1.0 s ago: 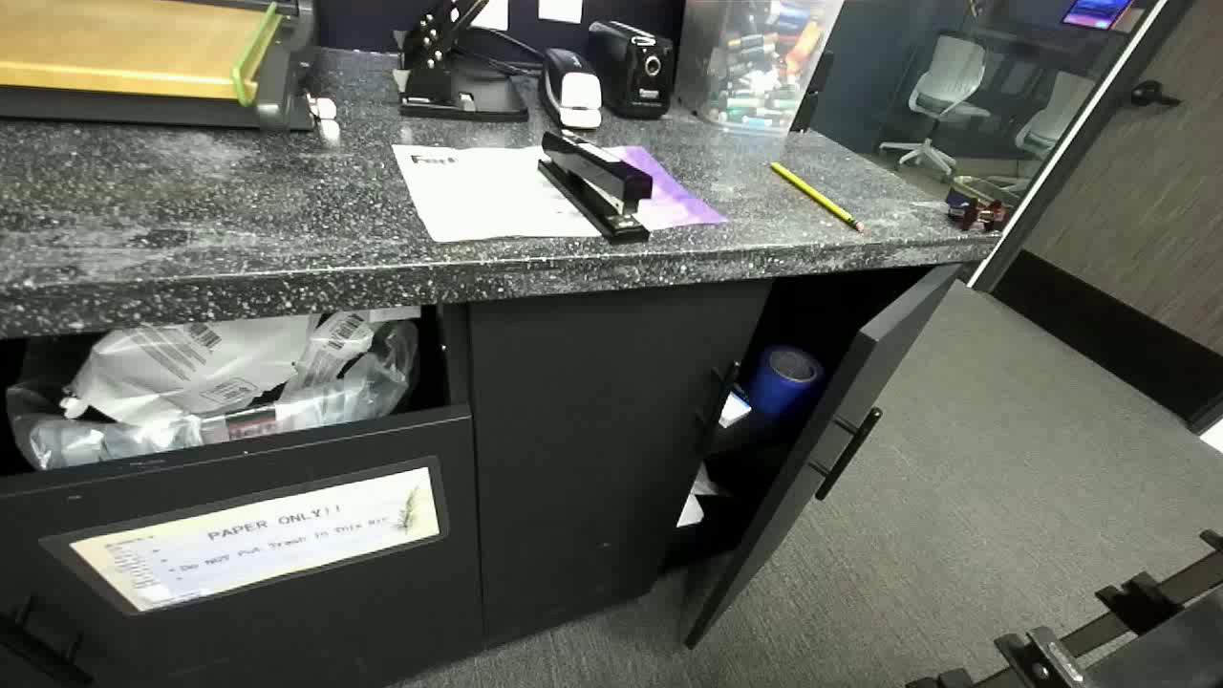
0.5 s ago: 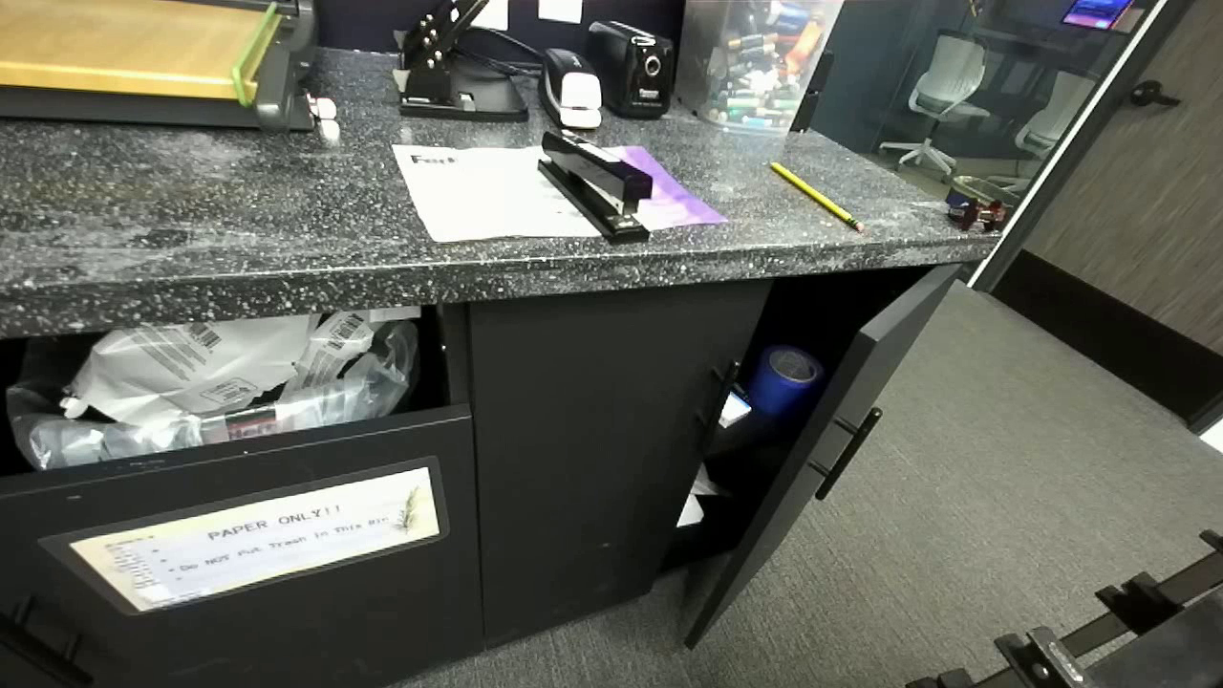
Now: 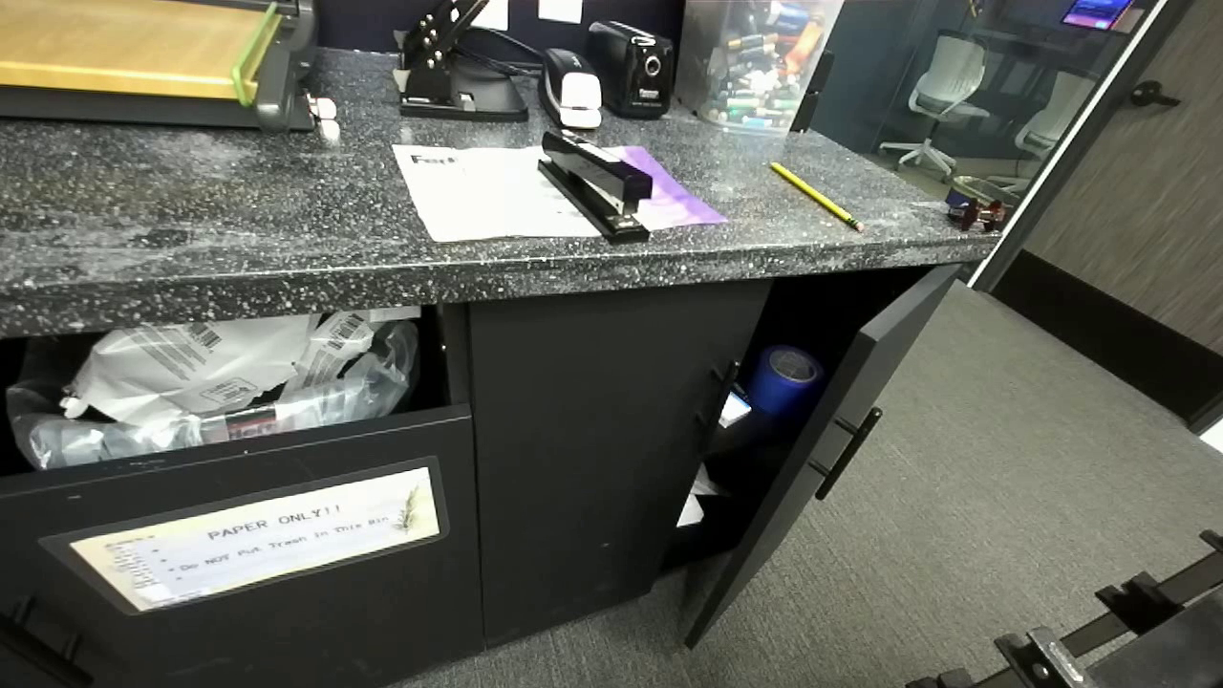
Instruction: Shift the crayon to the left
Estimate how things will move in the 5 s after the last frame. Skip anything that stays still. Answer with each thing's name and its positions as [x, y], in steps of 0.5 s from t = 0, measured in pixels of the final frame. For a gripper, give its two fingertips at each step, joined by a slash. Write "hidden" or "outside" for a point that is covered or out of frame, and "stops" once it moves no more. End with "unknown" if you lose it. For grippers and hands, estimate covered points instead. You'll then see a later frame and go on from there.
yellow pencil: [816, 195] [816, 195] [816, 195] [816, 195] [816, 195] [816, 195] [816, 195] [818, 196] [814, 192] [793, 174] [771, 155]
black robot gripper: outside outside outside outside [850, 140]/[919, 149] [817, 170]/[886, 178] [805, 188]/[870, 196] [816, 200]/[857, 206] [824, 204]/[839, 207] [802, 186]/[817, 188] [781, 169]/[796, 169]

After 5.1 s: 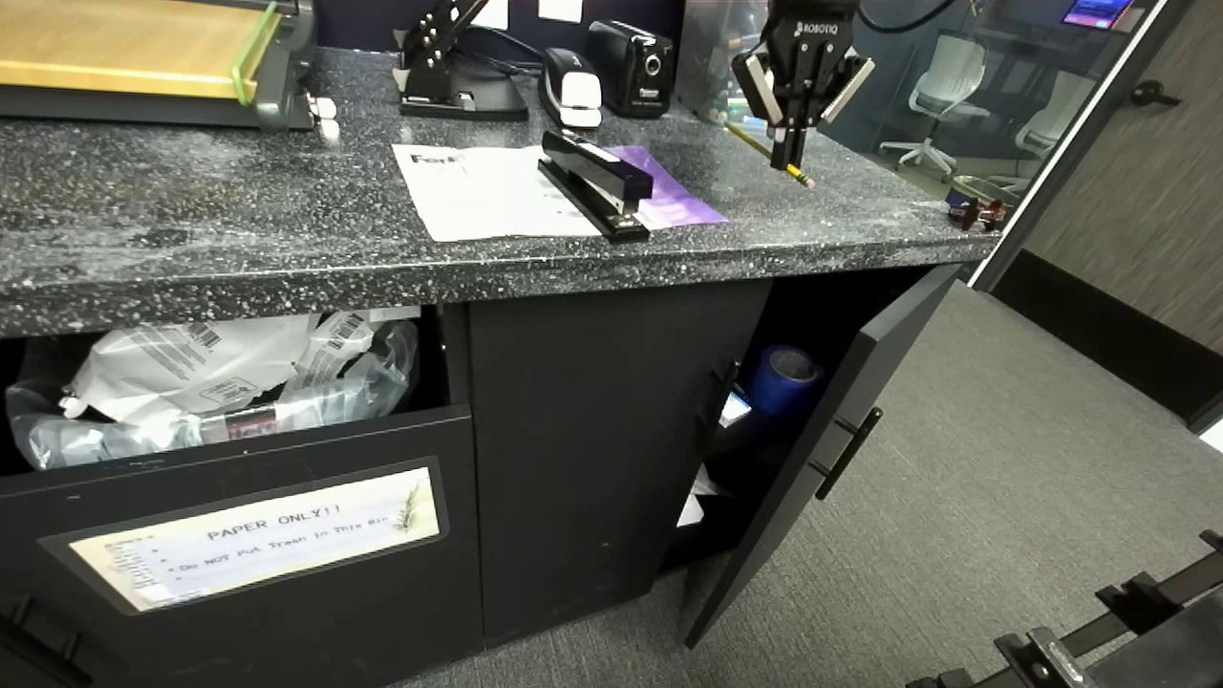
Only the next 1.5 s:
yellow pencil: [768, 153] [758, 192] [742, 201] [738, 203]
black robot gripper: [778, 166]/[793, 166] [766, 206]/[781, 206] [753, 217]/[769, 216] [749, 218]/[768, 216]

